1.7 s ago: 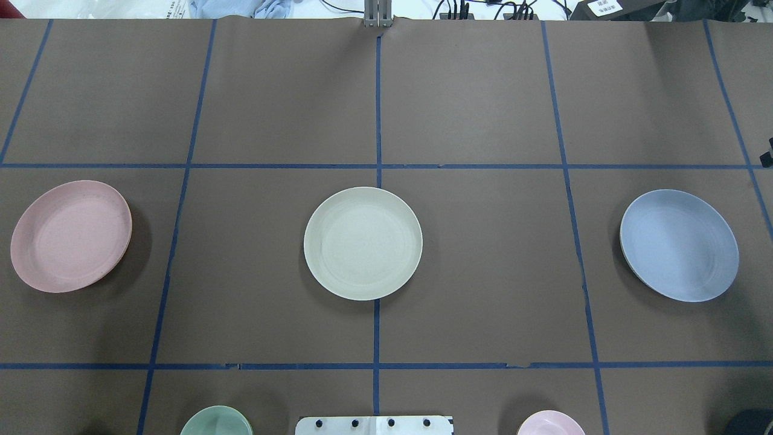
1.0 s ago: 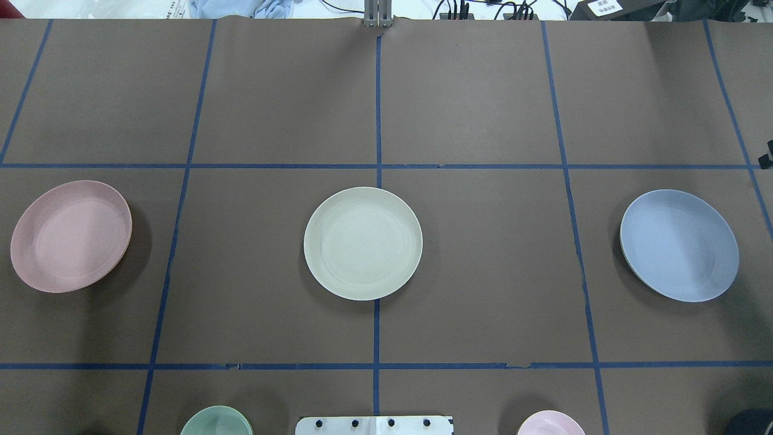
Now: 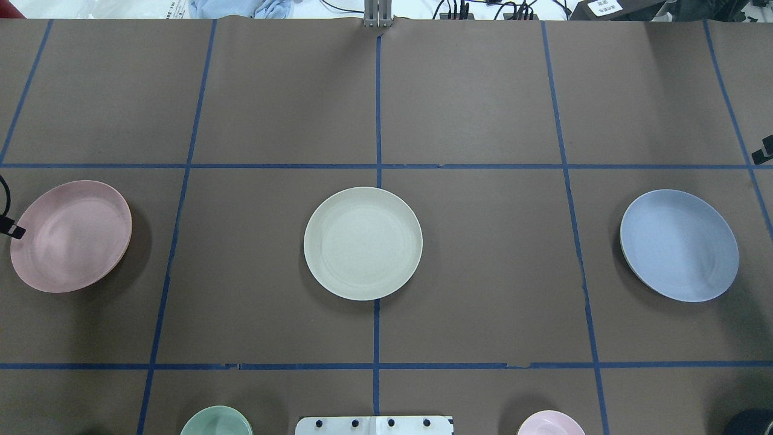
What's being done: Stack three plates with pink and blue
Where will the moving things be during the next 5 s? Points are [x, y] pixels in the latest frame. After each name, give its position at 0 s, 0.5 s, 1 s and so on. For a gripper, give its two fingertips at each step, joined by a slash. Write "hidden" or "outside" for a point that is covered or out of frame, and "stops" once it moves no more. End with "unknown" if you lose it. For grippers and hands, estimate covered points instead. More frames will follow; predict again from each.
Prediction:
pink plate: [71, 236] [70, 243] [79, 248] [137, 229] [226, 219] [327, 236] [359, 242] stops
robot's left gripper: outside/[20, 234] [5, 231]/[29, 239] [32, 241]/[35, 242] [76, 217]/[78, 217] [164, 217]/[166, 217] [272, 240]/[275, 240] [303, 241]/[306, 240] [295, 241]/[313, 240] [275, 226]/[316, 221] [271, 216]/[312, 211] [270, 215]/[311, 209]
robot's right gripper: [755, 163]/outside [756, 165]/outside [755, 165]/outside [750, 167]/outside [741, 172]/outside [739, 175]/outside [738, 175]/outside [738, 176]/outside [728, 195]/[768, 192] [724, 229]/[761, 223] [715, 242]/[748, 237]

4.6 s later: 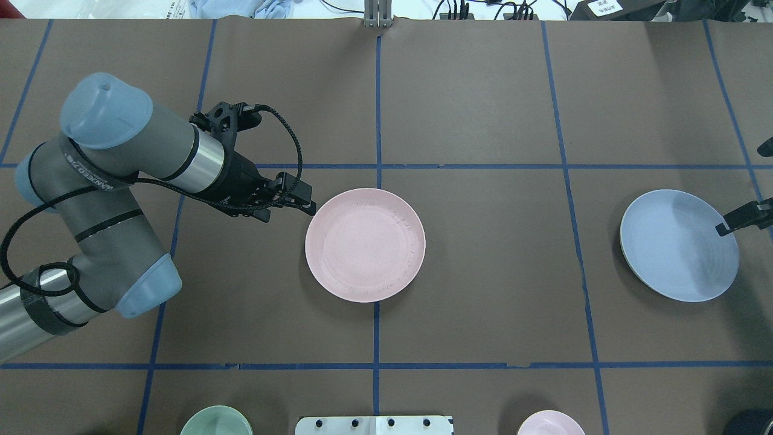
blue plate: [679, 245] [679, 245] [678, 244] [598, 224] [517, 203] [425, 214] [367, 239] stops
robot's left gripper: [270, 216]/[312, 210] [269, 215]/[311, 209] [267, 213]/[309, 207] [252, 212]/[293, 207] [178, 198]/[217, 202] [126, 186]/[164, 195] [123, 186]/[161, 196] [124, 186]/[162, 195] [107, 182]/[145, 192] [16, 159]/[55, 177] outside
robot's right gripper: [721, 234]/[757, 227] [717, 244]/[742, 239] [721, 241]/[725, 241] [703, 223]/[705, 223] [605, 208]/[607, 209] [464, 238]/[466, 239] [425, 260]/[427, 261] [422, 257]/[433, 262] [459, 215]/[495, 235] [590, 194]/[632, 201] [727, 168]/[771, 167]

